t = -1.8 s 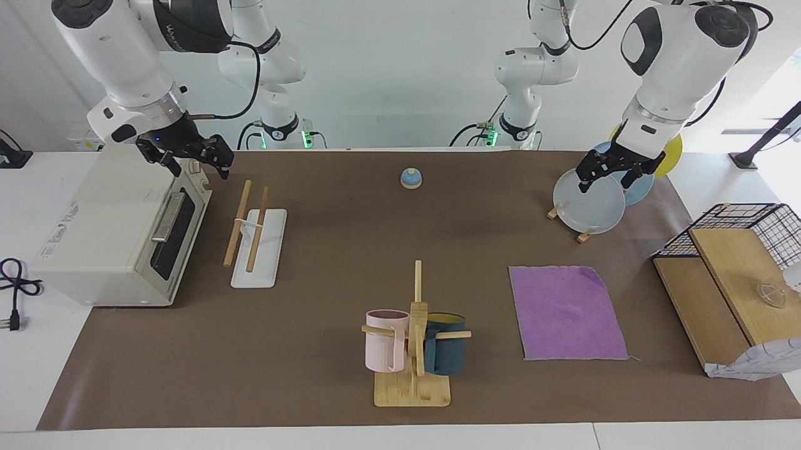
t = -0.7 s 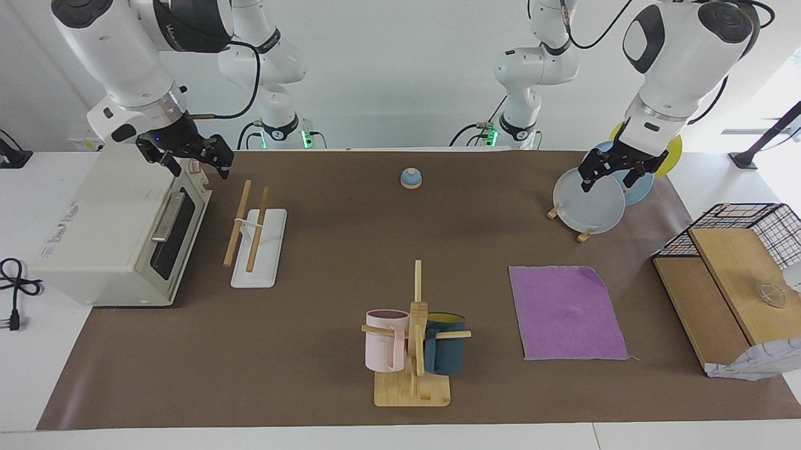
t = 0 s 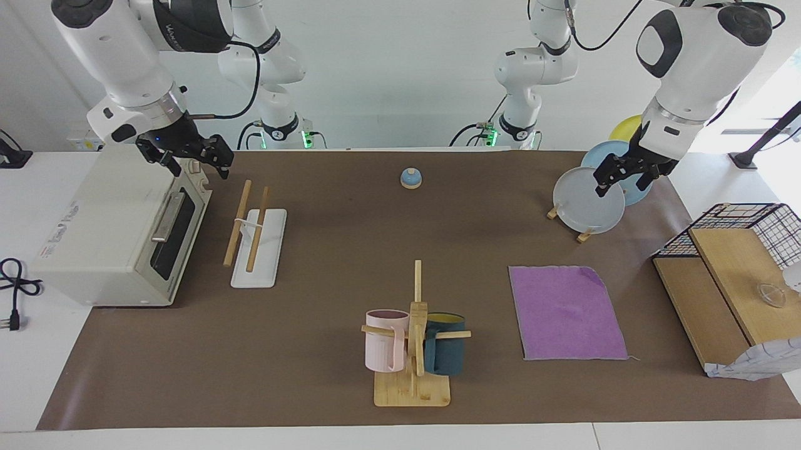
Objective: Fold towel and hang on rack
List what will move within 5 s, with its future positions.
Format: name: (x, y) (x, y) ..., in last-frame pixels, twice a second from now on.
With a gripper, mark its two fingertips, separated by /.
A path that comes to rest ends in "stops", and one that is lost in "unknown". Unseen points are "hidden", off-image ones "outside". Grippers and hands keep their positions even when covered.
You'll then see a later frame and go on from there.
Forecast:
purple and grey towel: (567, 312) (567, 312) (567, 312) (567, 312) (567, 312) (567, 312) (566, 312) (550, 312) (532, 309) stops
robot's left gripper: (603, 197)/(641, 191) (611, 261)/(642, 252) (605, 284)/(631, 272) (595, 285)/(615, 274) (596, 280)/(602, 276) (598, 277)/(599, 277) (600, 275)/(601, 275) (545, 272)/(546, 272) (502, 271)/(509, 270) (520, 274)/(552, 270) (541, 283)/(567, 280)
robot's right gripper: (180, 173)/(224, 175) (180, 173)/(224, 175) (181, 173)/(226, 175) (189, 173)/(233, 175) (195, 173)/(240, 174) (211, 175)/(256, 174) (232, 180)/(274, 177) (282, 183)/(317, 181) (293, 178)/(327, 177) stops

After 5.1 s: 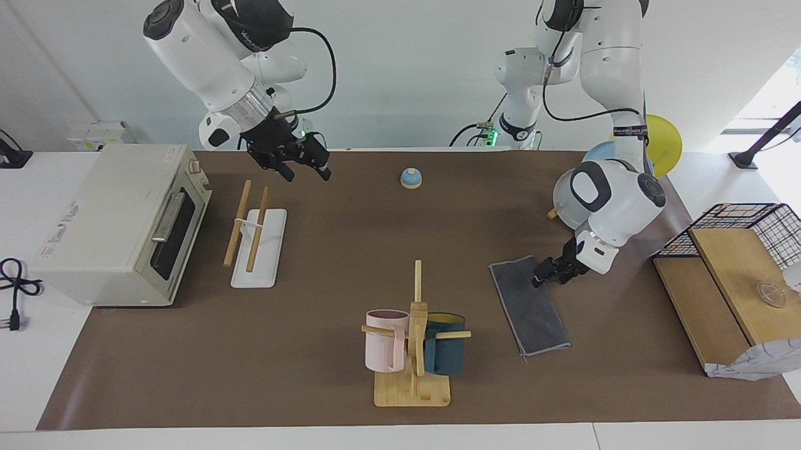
purple and grey towel: (529, 307) (529, 307) (529, 307) (532, 310) (539, 310) (503, 272) (456, 233) (435, 226) stops
robot's left gripper: (538, 286)/(563, 282) (526, 289)/(549, 287) (532, 290)/(538, 290) (535, 291)/(536, 291) (538, 289)/(538, 289) (503, 261)/(503, 261) (472, 230)/(472, 229) (453, 223)/(452, 222) (445, 219)/(444, 218) stops
robot's right gripper: (293, 178)/(326, 177) (293, 178)/(326, 177) (293, 178)/(326, 177) (293, 178)/(326, 177) (293, 178)/(327, 176) (304, 176)/(338, 174) (349, 180)/(374, 184) (399, 187)/(407, 202) (408, 196)/(412, 212) (415, 205)/(419, 217) (426, 212)/(426, 212)

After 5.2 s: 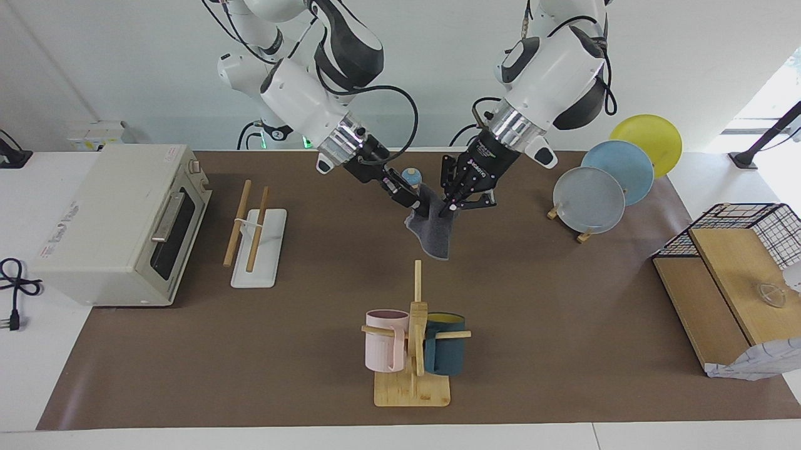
purple and grey towel: (432, 222) (427, 234) (396, 231) (338, 232) (280, 233) (251, 233) (242, 226) (242, 226) (241, 224) (240, 223) (256, 227)
robot's left gripper: (442, 216)/(441, 215) (449, 223)/(433, 205) (460, 227)/(433, 195) (515, 244)/(496, 214) (568, 243)/(567, 220) (582, 228)/(605, 212) (590, 206)/(628, 198) (584, 193)/(624, 190) (588, 184)/(630, 181) (577, 180)/(619, 180) (587, 181)/(628, 179)
robot's right gripper: (426, 212)/(426, 212) (426, 211)/(426, 212) (394, 208)/(394, 208) (305, 215)/(306, 215) (244, 216)/(245, 215) (219, 214)/(220, 214) (207, 213)/(208, 213) (206, 212)/(207, 211) (207, 209)/(208, 209) (204, 209)/(205, 209) (195, 210)/(212, 207)

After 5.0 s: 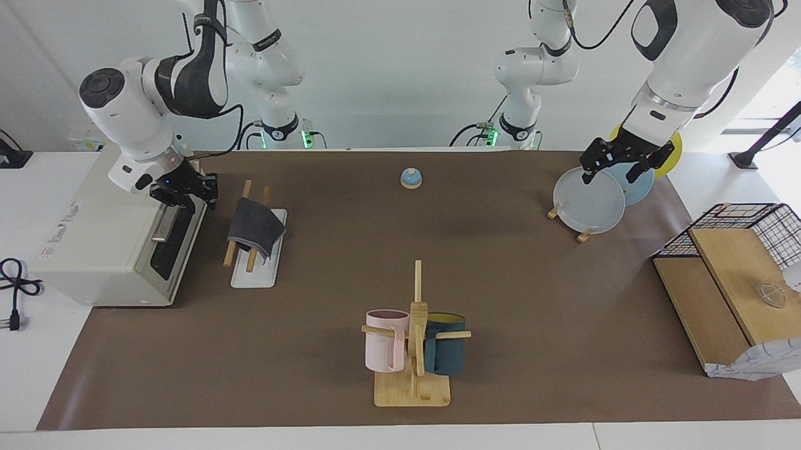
robot's right gripper: (194, 210)/(212, 207) (178, 205)/(219, 197) (176, 196)/(219, 190) (177, 197)/(220, 190) (172, 199)/(216, 193) (176, 196)/(221, 192) (177, 197)/(222, 193) (177, 196)/(222, 191) stops

